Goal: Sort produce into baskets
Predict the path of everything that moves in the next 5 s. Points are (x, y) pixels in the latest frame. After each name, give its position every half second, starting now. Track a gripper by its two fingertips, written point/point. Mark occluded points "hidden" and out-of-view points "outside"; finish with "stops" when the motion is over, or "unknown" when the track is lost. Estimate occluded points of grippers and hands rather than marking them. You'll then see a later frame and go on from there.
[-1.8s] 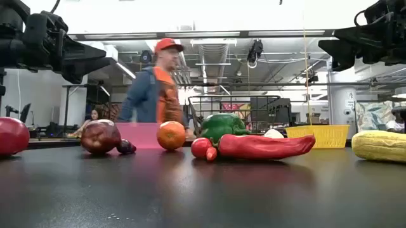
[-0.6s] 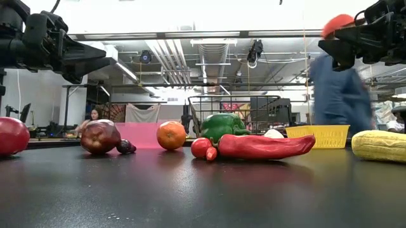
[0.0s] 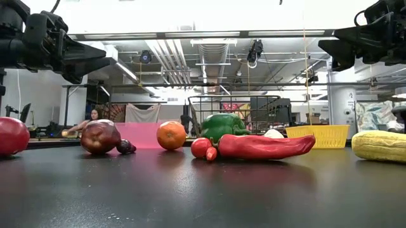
left gripper: (114, 61)/(105, 53) (114, 61)/(105, 53) (114, 60)/(106, 50) (112, 60)/(106, 43) (111, 43)/(103, 24) (116, 25)/(106, 6) (127, 26)/(120, 10) (133, 35)/(128, 25) (132, 41)/(128, 32) (132, 45)/(128, 37) (132, 46)/(128, 38)
right gripper: (318, 44)/(334, 33) (318, 44)/(334, 33) (318, 44)/(332, 30) (318, 39)/(332, 17) (311, 26)/(323, 5) (294, 37)/(300, 21) (274, 54)/(274, 43) (252, 65)/(246, 54) (237, 70)/(224, 52) (232, 79)/(215, 63) (234, 93)/(214, 82)

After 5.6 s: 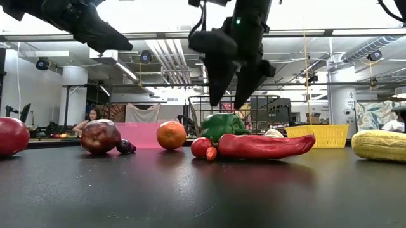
green bell pepper: (223, 130) (211, 131) (212, 131) (214, 131) (214, 131) (218, 130) (216, 129) (215, 130) (215, 130) (215, 130) (210, 116)
left gripper: (133, 47)/(128, 41) (133, 47)/(128, 41) (142, 64)/(140, 62) (150, 81)/(152, 83) (154, 87)/(157, 89) (154, 87)/(157, 89) (154, 87)/(157, 89) (154, 87)/(157, 89) (154, 87)/(157, 89) (154, 87)/(157, 89) (153, 81)/(154, 80)
right gripper: (236, 108)/(213, 106) (233, 124)/(211, 127) (232, 117)/(218, 119) (231, 110)/(226, 111) (218, 120)/(214, 122) (218, 123)/(212, 125) (219, 117)/(212, 118) (220, 109)/(216, 110) (220, 115)/(215, 116) (219, 121)/(215, 122) (214, 109)/(210, 111)

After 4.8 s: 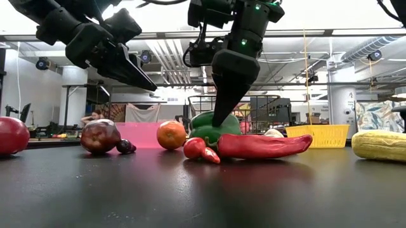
green bell pepper: (215, 130) (203, 94) (190, 58) (225, 106) (226, 120) (227, 126) (228, 132) stops
left gripper: (154, 87)/(157, 89) (150, 71)/(149, 67) (147, 54)/(142, 44) (147, 56)/(143, 46) (148, 55)/(145, 46) (151, 56)/(148, 47) (154, 56)/(152, 47) (155, 56)/(152, 46) (158, 50)/(156, 38) (168, 33)/(167, 17) (172, 15)/(170, 0)
right gripper: (219, 124)/(215, 126) (207, 87)/(203, 89) (196, 51)/(192, 52) (228, 99)/(225, 101) (229, 115)/(226, 116) (230, 120)/(226, 122) (230, 125)/(226, 127) (226, 108)/(223, 108) (221, 65)/(216, 58) (236, 48)/(235, 37) (263, 68)/(255, 72)

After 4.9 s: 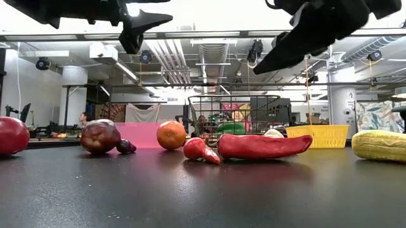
small red tomato: (195, 148) (195, 148) (195, 148) (195, 148) (195, 148) (195, 148) (195, 148) (200, 124) (213, 62) (225, 0) hidden
left gripper: (173, 18)/(170, 0) (170, 5)/(167, 0) (173, 13)/(170, 7) (189, 53)/(187, 38) (198, 111)/(204, 116) (197, 129)/(202, 133) (195, 142)/(199, 147) (199, 124)/(202, 128) (213, 62)/(215, 64) (226, 1)/(228, 0) (225, 0)/(227, 0)
right gripper: (261, 67)/(254, 72) (269, 72)/(261, 75) (267, 69)/(261, 69) (256, 56)/(252, 52) (257, 58)/(254, 52) (255, 58)/(260, 43) (255, 59)/(261, 44) (254, 50)/(259, 36) (251, 29)/(256, 18) (248, 8)/(252, 0) outside

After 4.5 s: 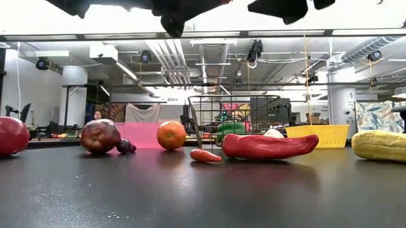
small red tomato: (225, 0) hidden hidden hidden hidden hidden hidden hidden hidden (163, 53) (157, 76)
left gripper: (226, 1)/(228, 0) (225, 0)/(227, 0) (224, 0)/(225, 0) (223, 0)/(225, 0) (223, 0)/(224, 0) (221, 0)/(222, 0) (214, 0)/(213, 0) (198, 7)/(193, 0) (170, 5)/(165, 0) (143, 1)/(136, 0) (126, 0)/(121, 0)
right gripper: (248, 8)/(252, 0) outside outside outside outside outside outside outside outside (164, 54)/(160, 57) (158, 78)/(154, 81)

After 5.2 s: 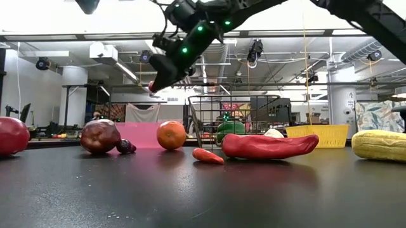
small red tomato: (154, 87) (158, 94) (158, 102) (159, 107) (161, 109) hidden hidden hidden hidden hidden hidden
left gripper: (124, 0)/(119, 0) (124, 0)/(119, 0) (124, 0)/(120, 0) (125, 0)/(121, 0) (122, 0)/(119, 0) (119, 2)/(116, 0) (119, 20)/(119, 4) (120, 51)/(128, 31) (104, 77)/(122, 68) (90, 90)/(112, 88) (92, 94)/(115, 94)
right gripper: (155, 89)/(152, 92) (159, 97)/(155, 99) (159, 104)/(156, 106) (160, 109)/(156, 110) (163, 111)/(159, 113) (166, 112)/(160, 113) (191, 77)/(185, 77) (221, 44)/(216, 40) (237, 33)/(234, 27) (240, 32)/(238, 25) (239, 32)/(238, 24)

